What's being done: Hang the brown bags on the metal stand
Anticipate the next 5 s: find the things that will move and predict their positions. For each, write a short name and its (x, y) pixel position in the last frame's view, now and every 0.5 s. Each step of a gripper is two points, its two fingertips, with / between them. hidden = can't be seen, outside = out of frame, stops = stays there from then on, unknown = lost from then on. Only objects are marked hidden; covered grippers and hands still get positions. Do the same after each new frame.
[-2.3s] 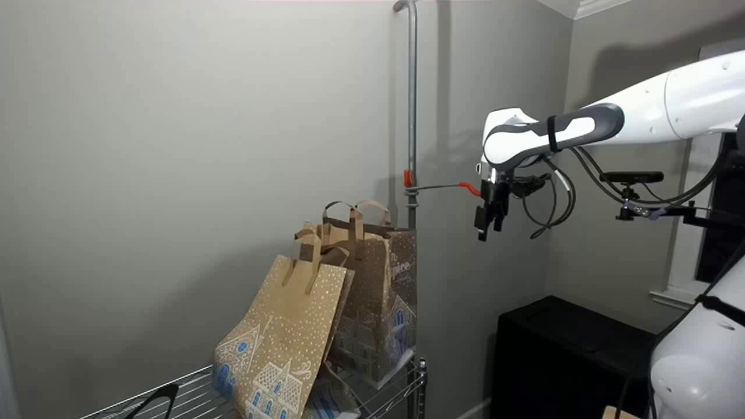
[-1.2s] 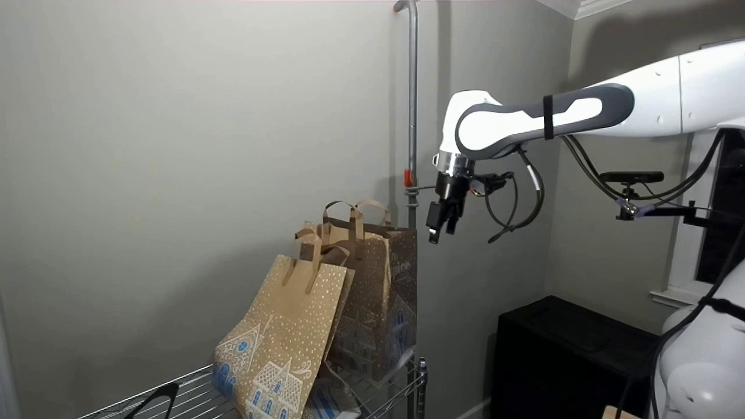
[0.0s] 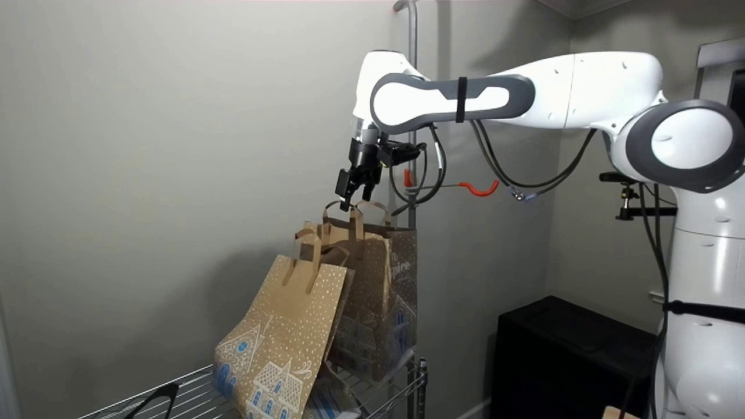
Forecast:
brown paper bag: (363, 298) (363, 298) (363, 298) (365, 298) (368, 299) (383, 275) (407, 269) (433, 286) (457, 300) (478, 303) (501, 300)
gripper: (366, 200)/(345, 210) (367, 197)/(348, 210) (370, 209)/(354, 221) (371, 213)/(363, 218) (367, 219)/(366, 219) (383, 193)/(382, 194) (415, 167)/(414, 167) (441, 196)/(440, 197) (476, 227)/(475, 227) (497, 227)/(497, 227) (508, 217)/(507, 217)

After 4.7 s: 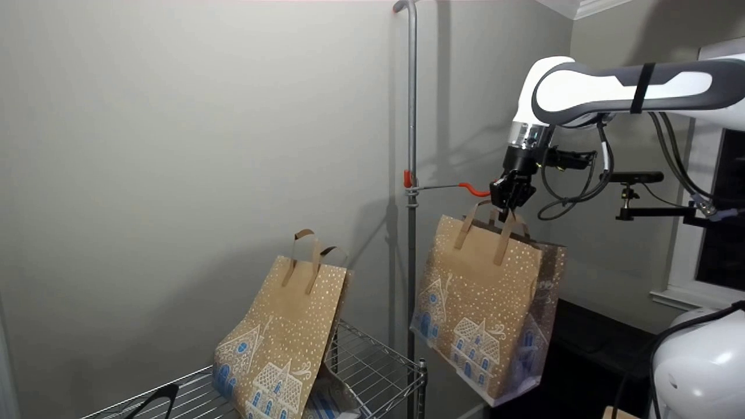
brown paper bag: (488, 304) (512, 297) (504, 294) (494, 291) (486, 284) (486, 267) (486, 249) (486, 241) (489, 253) (452, 267) (481, 276)
gripper: (504, 222)/(503, 222) (503, 212)/(502, 212) (496, 214)/(494, 214) (494, 212)/(493, 212) (502, 210)/(501, 210) (518, 192)/(517, 191) (507, 178)/(506, 177) (492, 171)/(491, 171) (481, 184)/(479, 183) (479, 188)/(473, 187) (481, 183)/(461, 179)

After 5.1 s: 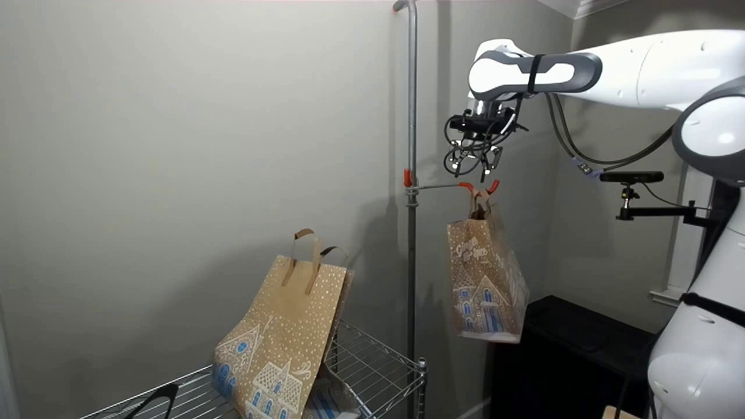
brown paper bag: (485, 277) (463, 273) (457, 272) (460, 273) (463, 273) (470, 273) (476, 273) (478, 274) (476, 274) (469, 274) (465, 274)
brown paper bag: (286, 338) (286, 338) (286, 338) (286, 338) (286, 338) (286, 338) (287, 338) (288, 338) (290, 338) (292, 337) (312, 328)
gripper: (481, 182)/(459, 177) (494, 191)/(460, 186) (492, 208)/(456, 206) (438, 220)/(402, 224) (369, 225)/(339, 229) (339, 221)/(313, 219) (339, 237)/(315, 237) (348, 249)/(325, 248) (347, 260)/(324, 258) (343, 266)/(331, 266) (342, 256)/(342, 256)

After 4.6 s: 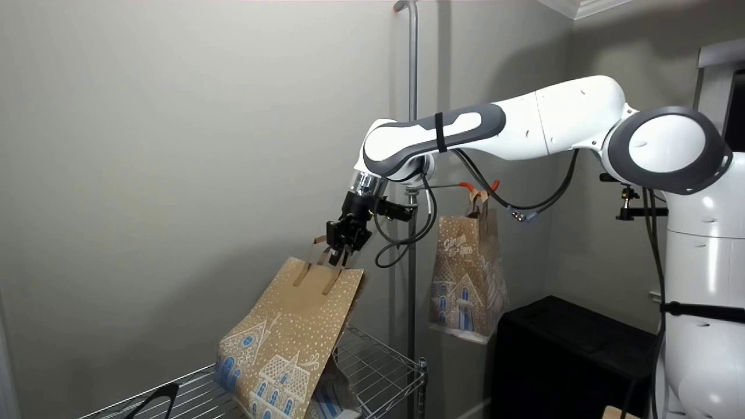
brown paper bag: (292, 336) (317, 326) (345, 311) (386, 269) (415, 237) (421, 234) (412, 234) (391, 247) (395, 243) (397, 239) (402, 237)
gripper: (343, 265)/(333, 265) (343, 254)/(342, 254) (349, 229)/(348, 230) (386, 180)/(385, 180) (419, 159)/(419, 160) (420, 160)/(421, 161) (410, 162)/(410, 162) (398, 176)/(398, 176) (403, 174)/(403, 174) (406, 171)/(406, 171) (408, 168)/(408, 168)

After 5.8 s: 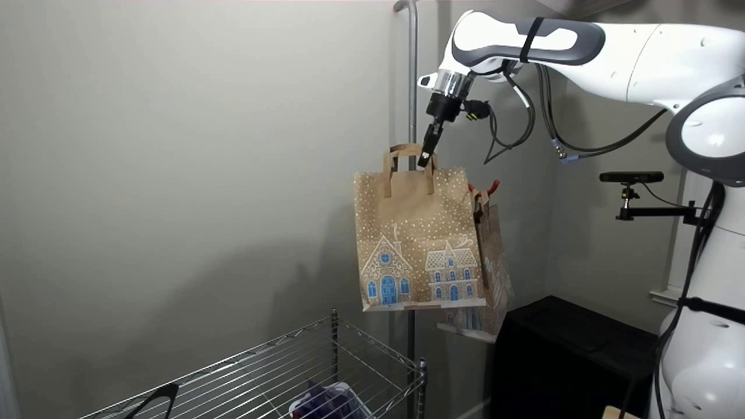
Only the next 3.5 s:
brown paper bag: (418, 236) (419, 247) (421, 258) (420, 266) (416, 268) (411, 270) stops
gripper: (421, 166)/(421, 167) (425, 177)/(425, 177) (427, 185)/(427, 186) (433, 185)/(431, 188) (441, 177)/(436, 183) (467, 184)/(449, 190) (497, 203)/(469, 208) (510, 205)/(478, 210)

